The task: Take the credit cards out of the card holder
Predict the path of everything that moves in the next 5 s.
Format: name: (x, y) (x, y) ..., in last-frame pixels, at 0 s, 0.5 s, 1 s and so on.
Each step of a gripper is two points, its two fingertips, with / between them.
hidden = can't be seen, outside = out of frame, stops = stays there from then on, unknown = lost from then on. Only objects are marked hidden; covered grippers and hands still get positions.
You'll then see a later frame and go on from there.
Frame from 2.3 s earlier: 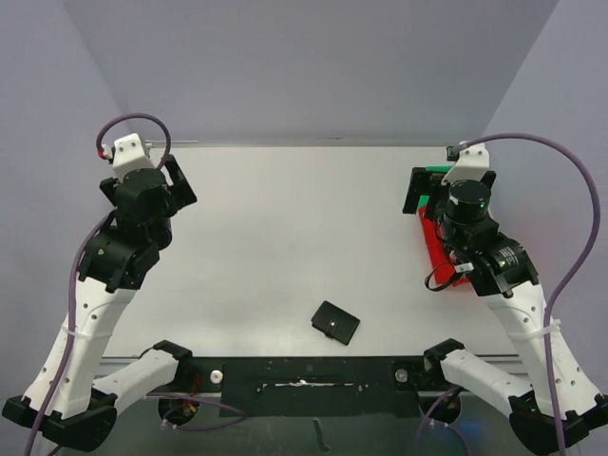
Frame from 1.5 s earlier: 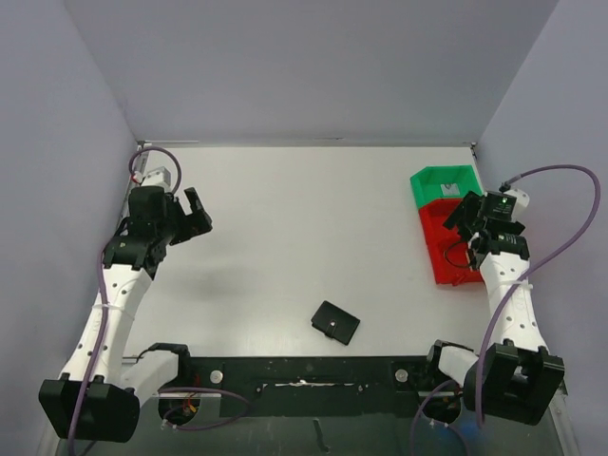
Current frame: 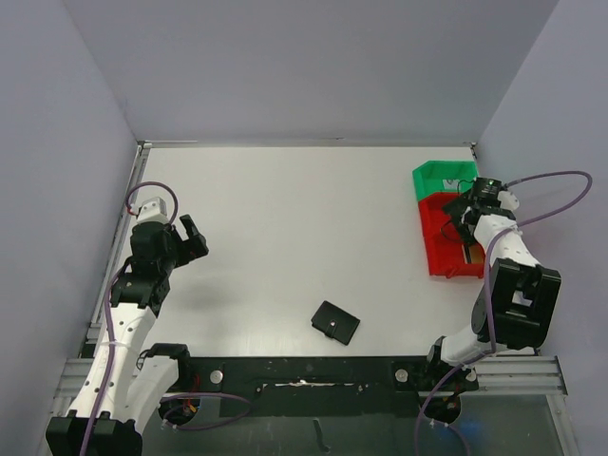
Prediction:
green and red three-bin tray: (452, 219) (451, 219) (449, 218) (410, 212) (371, 215) (336, 221) (322, 224) (321, 225) stops
silver card: (452, 186) (450, 185) (446, 184) (395, 181) (342, 191) (297, 209) (279, 217) (278, 219) (277, 221) stops
black card: hidden hidden hidden (405, 204) (376, 208) (336, 213) (320, 217) (319, 219) stops
gold card: (472, 253) (472, 252) (471, 250) (446, 238) hidden hidden hidden hidden hidden hidden (359, 220)
robot's right gripper: (447, 215)/(458, 234) (443, 218)/(452, 235) (444, 225)/(447, 232) (421, 221)/(426, 226) (383, 223)/(388, 226) (351, 226)/(357, 228) (334, 231)/(340, 232) (336, 231)/(341, 232) (338, 234)/(344, 234) (330, 230)/(352, 232) (340, 249)/(369, 255)

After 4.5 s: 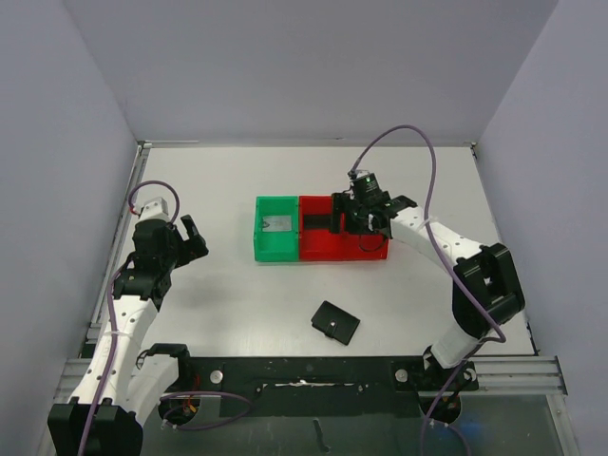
black card holder: (335, 323) (335, 323) (335, 323) (328, 327) (321, 328) (317, 327) (311, 324) (304, 322) (304, 322) (304, 326) (306, 329)
robot's left gripper: (175, 251)/(203, 240) (180, 250)/(207, 240) (189, 250)/(215, 242) (204, 256)/(229, 250) (228, 263)/(250, 260) (276, 300)/(296, 297) (291, 315)/(307, 312) (295, 315)/(311, 314) (298, 316)/(301, 316) stops
robot's right gripper: (330, 229)/(353, 231) (340, 253)/(368, 259) (332, 303)/(349, 306) (334, 319)/(341, 320) (327, 329)/(337, 330) (328, 329)/(330, 330) (323, 326)/(325, 327) (315, 322)/(318, 323) (315, 320)/(319, 322) (310, 314)/(318, 317) (317, 317)/(318, 317)

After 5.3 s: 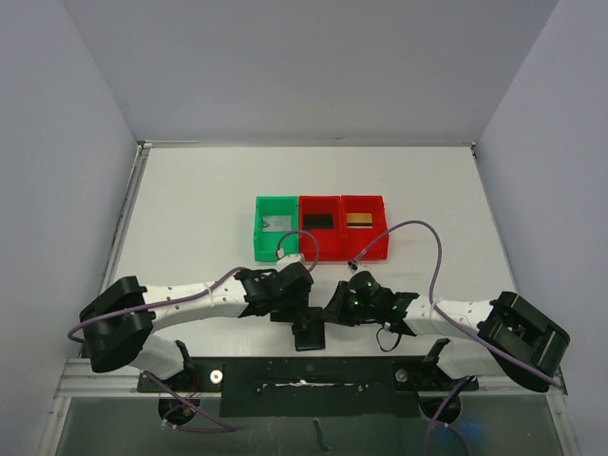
black card holder: (309, 329) (313, 329) (315, 328) (318, 327) (318, 327) (317, 325) (313, 317) (318, 315) (321, 312) (317, 311) (314, 311)
robot's left gripper: (295, 320)/(307, 320) (303, 325)/(314, 326) (304, 322)/(308, 322) (293, 320)/(303, 321) (291, 318)/(299, 318) (297, 321)/(297, 321) (301, 304)/(301, 304) (304, 299)/(304, 299) (309, 292)/(309, 292) (288, 298)/(288, 298) (272, 305)/(272, 305)
robot's right gripper: (320, 316)/(321, 317) (327, 316)/(327, 317) (329, 315)/(330, 316) (330, 315)/(331, 316) (330, 315)/(331, 315) (330, 315)/(331, 316) (336, 300)/(349, 306) (344, 279)/(365, 293) (347, 289)/(367, 304) (333, 292)/(349, 302) (316, 293)/(332, 301)

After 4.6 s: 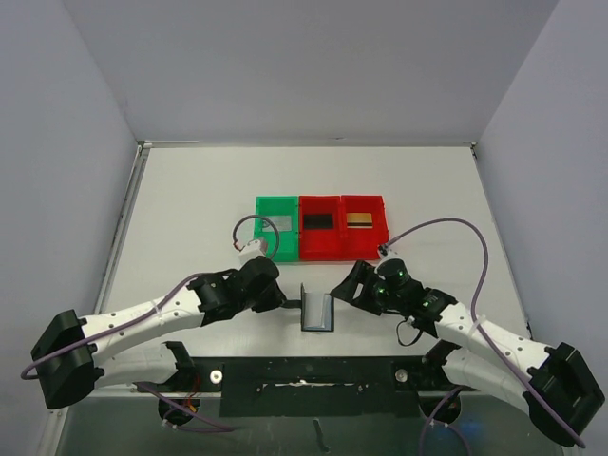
robot's left gripper: (285, 298)/(285, 298) (272, 306)/(272, 306) (272, 308)/(272, 308) (273, 309)/(273, 309) (273, 310)/(273, 310) (273, 310)/(273, 310) (273, 310)/(273, 310) (273, 310)/(273, 310) (274, 311)/(274, 311) (272, 316)/(272, 316) (272, 315)/(281, 312)
robot's right gripper: (331, 293)/(347, 302) (315, 295)/(330, 302) (311, 300)/(328, 308) (309, 304)/(326, 311) (309, 299)/(330, 307) (305, 302)/(323, 308) (308, 305)/(327, 311) (305, 308)/(323, 314) (291, 306)/(308, 311) (274, 302)/(290, 307) (290, 310)/(296, 315)

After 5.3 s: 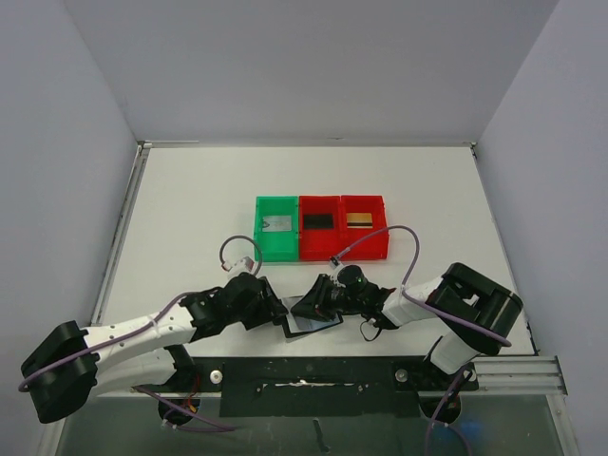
black card holder: (311, 315) (311, 315) (313, 315) (315, 313) (319, 309) (321, 308) (322, 308) (323, 308) (323, 309) (328, 309) (332, 308)
robot's left gripper: (273, 318)/(286, 311) (276, 319)/(290, 308) (280, 317)/(288, 311) (283, 316)/(287, 313) (289, 308)/(292, 306) (291, 307)/(293, 306) (292, 307)/(294, 307) (292, 307)/(294, 306) (285, 310)/(298, 303) (295, 307)/(307, 300) (298, 302)/(302, 300)
robot's right gripper: (291, 310)/(293, 311) (294, 313)/(294, 313) (295, 311)/(295, 311) (305, 291)/(309, 293) (332, 295)/(342, 301) (330, 301)/(339, 306) (314, 294)/(322, 298) (298, 296)/(305, 300) (310, 306)/(312, 307) (312, 307)/(313, 307) (317, 296)/(321, 299)

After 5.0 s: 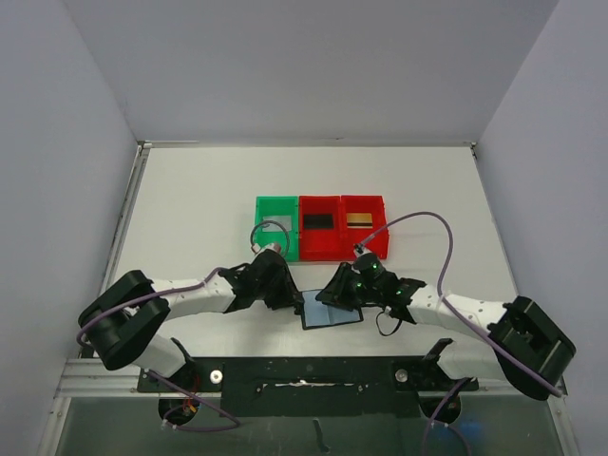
robot's left gripper: (298, 302)/(303, 300) (298, 302)/(303, 301) (299, 302)/(304, 301) (300, 302)/(305, 300) (300, 302)/(305, 300) (299, 302)/(305, 301) (289, 301)/(301, 297) (291, 296)/(307, 291) (316, 302)/(331, 299) (309, 313)/(324, 311) (305, 313)/(316, 311)
robot's right gripper: (317, 297)/(320, 299) (347, 296)/(355, 302) (344, 303)/(352, 308) (338, 300)/(344, 305) (325, 296)/(331, 301) (312, 295)/(319, 300) (319, 305)/(322, 307) (336, 288)/(347, 295) (342, 298)/(352, 304) (341, 306)/(351, 311) (340, 309)/(351, 314)

